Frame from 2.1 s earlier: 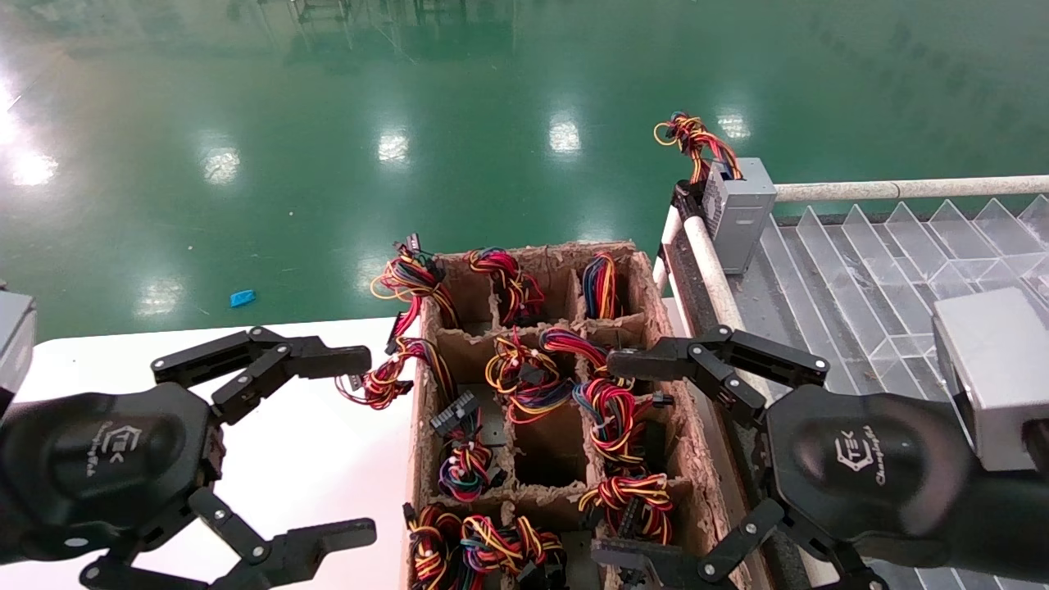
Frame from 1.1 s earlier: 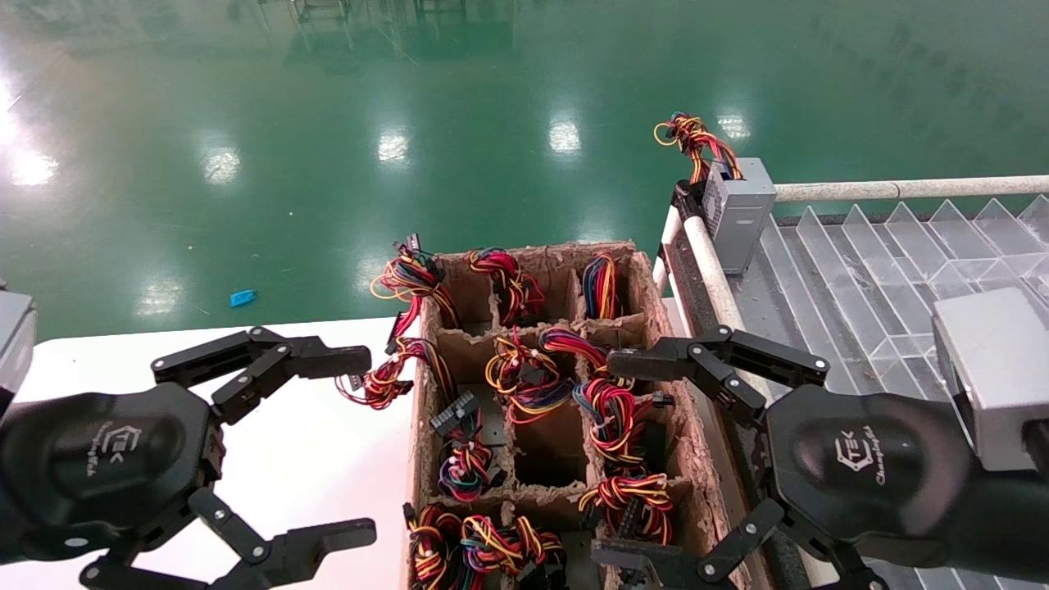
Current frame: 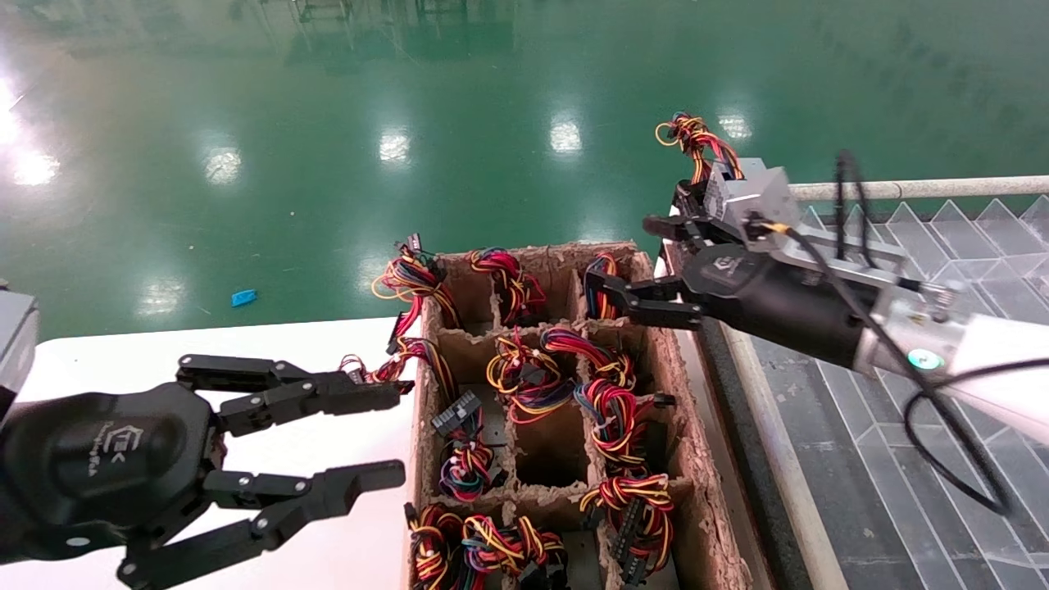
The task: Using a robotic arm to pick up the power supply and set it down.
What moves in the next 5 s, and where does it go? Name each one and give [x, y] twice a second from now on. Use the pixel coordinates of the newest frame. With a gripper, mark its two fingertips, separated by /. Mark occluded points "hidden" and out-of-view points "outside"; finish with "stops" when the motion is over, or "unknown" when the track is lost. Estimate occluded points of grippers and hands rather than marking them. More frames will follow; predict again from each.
grey power supply with coloured cables: [601, 305] [601, 305] [601, 305] [601, 305] [599, 304] [600, 289] [606, 239] [628, 186] [702, 189] [775, 192] [811, 200]
robot's left gripper: [394, 488]/[393, 396] [402, 453]/[402, 424] [403, 442]/[403, 434] stops
robot's right gripper: [590, 300]/[630, 252] [569, 298]/[608, 260] [564, 300]/[598, 270] [569, 299]/[589, 283] [574, 291]/[580, 286] [567, 249]/[571, 245] [574, 139]/[578, 133] [614, 8]/outside outside [812, 5]/outside [845, 61]/[851, 56]

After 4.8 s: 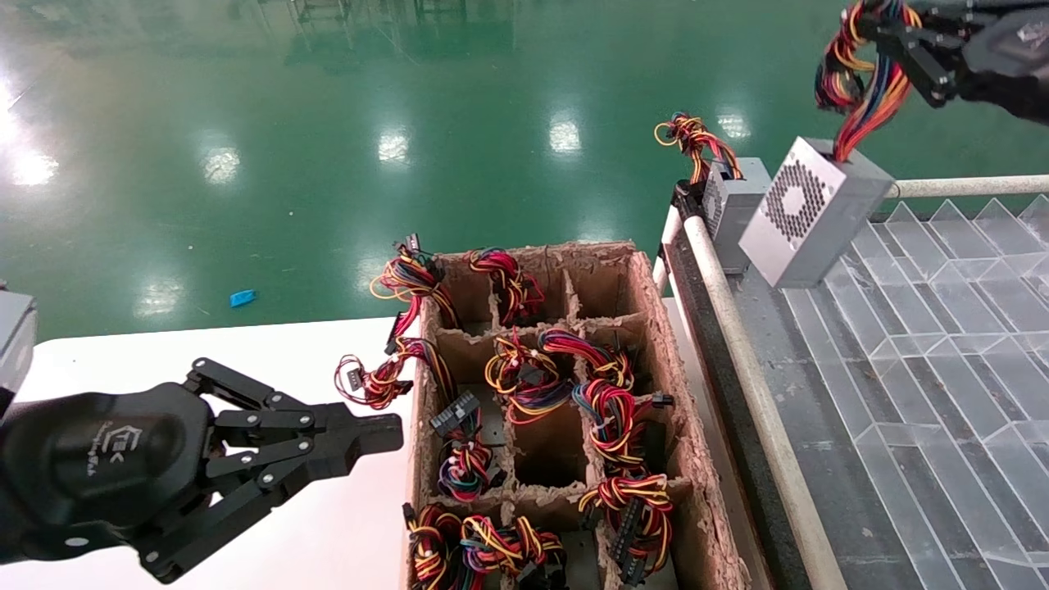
grey power supply with coloured cables: [819, 193] [798, 209] [777, 224] [756, 239] [753, 243] stops
robot's left gripper: [403, 442]/[403, 434] [403, 442]/[403, 434] [403, 442]/[403, 434] [403, 442]/[403, 434] [403, 442]/[403, 434] [403, 442]/[403, 434] [403, 442]/[403, 434] [403, 442]/[403, 434] [403, 442]/[403, 434] [402, 453]/[402, 424] [394, 486]/[393, 397]
robot's right gripper: [845, 39]/[851, 34] [820, 84]/[826, 80] [775, 97]/[780, 93] [741, 118]/[746, 114] [725, 131]/[730, 127] [722, 130]/[729, 124] [714, 125]/[734, 106] [710, 116]/[752, 75] [695, 153]/[744, 97] [666, 228]/[706, 158] [629, 376]/[652, 276]

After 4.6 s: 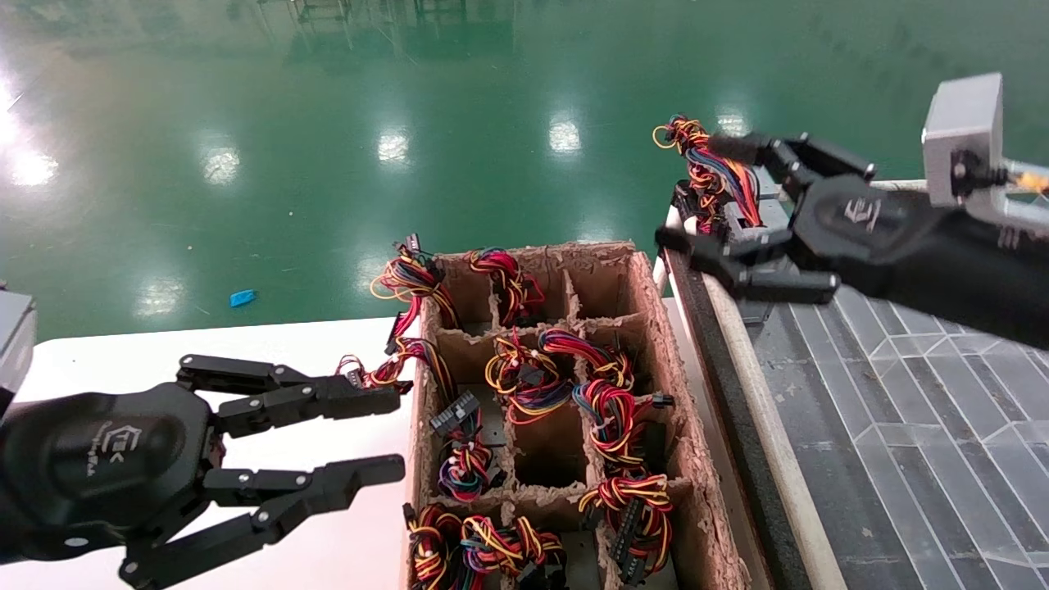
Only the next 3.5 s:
robot's left gripper: [402, 457]/[401, 421] [391, 496]/[390, 390] [375, 525]/[376, 371] [369, 533]/[371, 367] stops
robot's right gripper: [659, 250]/[696, 176] [622, 421]/[640, 310] outside/[606, 441] [608, 587]/[609, 428] [609, 576]/[611, 421] stops

